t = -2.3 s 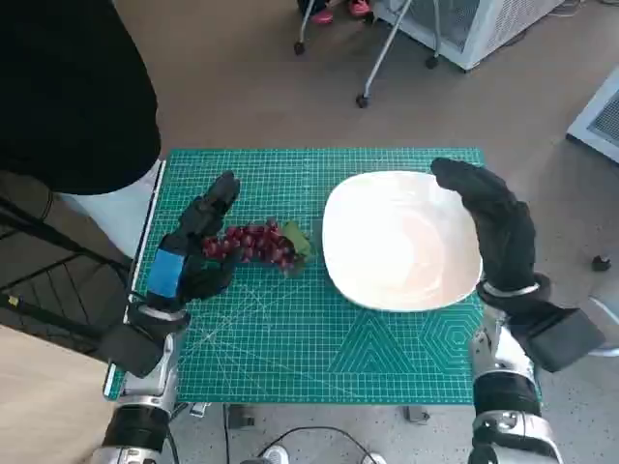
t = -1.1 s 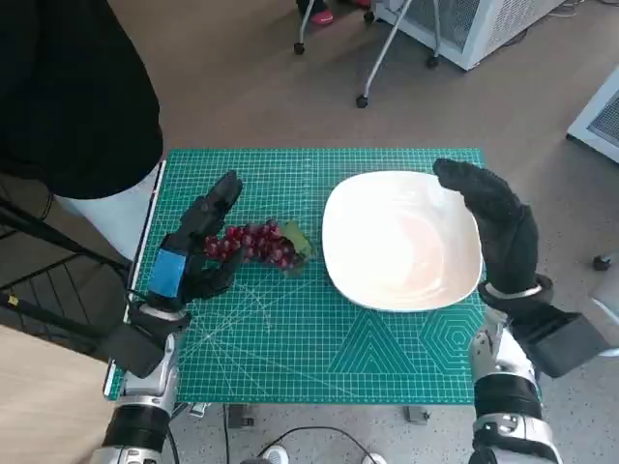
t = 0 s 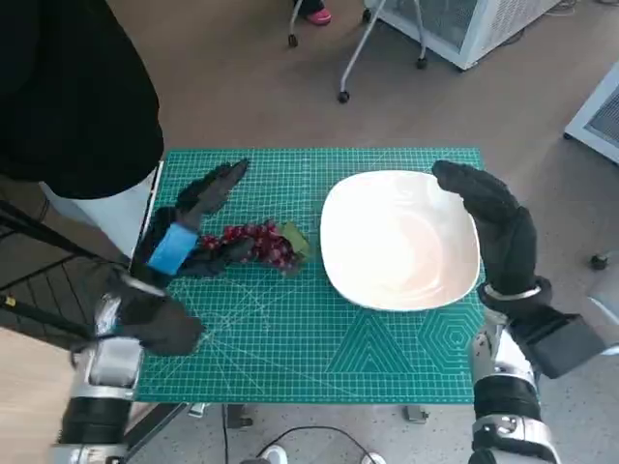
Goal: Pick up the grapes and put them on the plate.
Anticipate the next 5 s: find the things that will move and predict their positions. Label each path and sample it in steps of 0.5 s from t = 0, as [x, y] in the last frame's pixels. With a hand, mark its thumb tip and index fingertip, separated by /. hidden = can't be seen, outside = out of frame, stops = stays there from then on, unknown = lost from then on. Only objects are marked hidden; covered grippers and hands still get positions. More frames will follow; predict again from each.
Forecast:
bunch of red grapes: [258, 246] [258, 246] [258, 246] hidden [258, 243] [258, 243] [258, 241] [259, 242] [258, 242] [258, 238] [259, 225]
left robot hand: [251, 242]/[246, 161] [264, 248]/[268, 169] [273, 251]/[282, 181] [277, 251]/[288, 191] [277, 252]/[287, 203] [276, 253]/[284, 210] [275, 252]/[283, 208] [274, 252]/[283, 209] [273, 251]/[282, 211] [272, 246]/[282, 207] [274, 229]/[285, 189]

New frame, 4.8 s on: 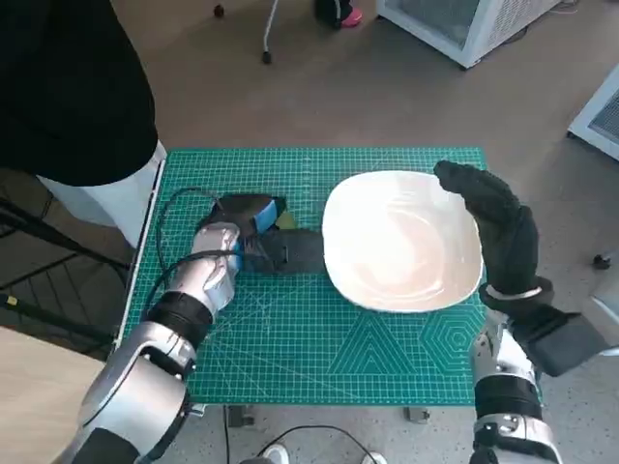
bunch of red grapes: [258, 235] [259, 210] [269, 205] [301, 206] [359, 218] [399, 228] [411, 232] [407, 233] [403, 235] [405, 246] [408, 257]
left robot hand: [273, 243]/[283, 203] [276, 210]/[288, 167] [284, 208]/[297, 156] [316, 212]/[327, 166] [373, 222]/[389, 179] [412, 232]/[432, 191] [423, 237]/[445, 196] [420, 239]/[440, 197] [417, 240]/[435, 199] [421, 242]/[436, 194] [423, 239]/[437, 183]
right robot hand: [471, 206]/[437, 168] [470, 206]/[436, 167] [470, 206]/[436, 167] [472, 205]/[437, 166] [481, 207]/[447, 168] [494, 211]/[462, 172] [498, 211]/[466, 171] [495, 211]/[464, 172] [493, 211]/[461, 172] [490, 210]/[458, 172] [487, 209]/[455, 170]

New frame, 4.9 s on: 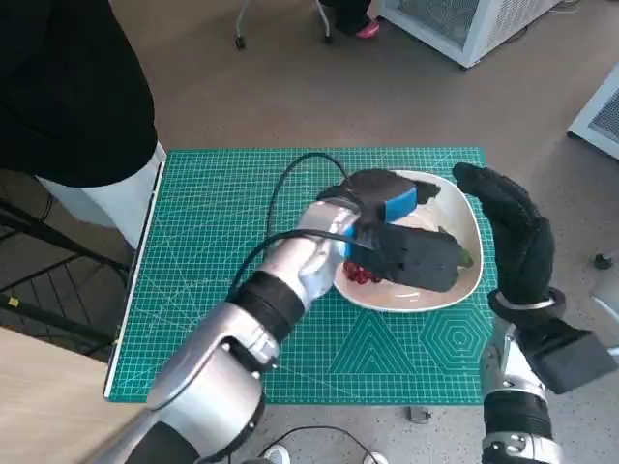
left robot hand: [426, 244]/[438, 189] [411, 218]/[433, 159] [350, 197]/[361, 114] [305, 202]/[304, 116] [275, 215]/[266, 130] [265, 225]/[252, 142] [264, 231]/[251, 150] [264, 235]/[250, 155] [265, 236]/[247, 158] [265, 237]/[244, 160] [265, 240]/[243, 165]
right robot hand: [487, 210]/[456, 171] [485, 207]/[453, 167] [483, 206]/[451, 166] [470, 209]/[437, 170] [463, 210]/[429, 172] stops

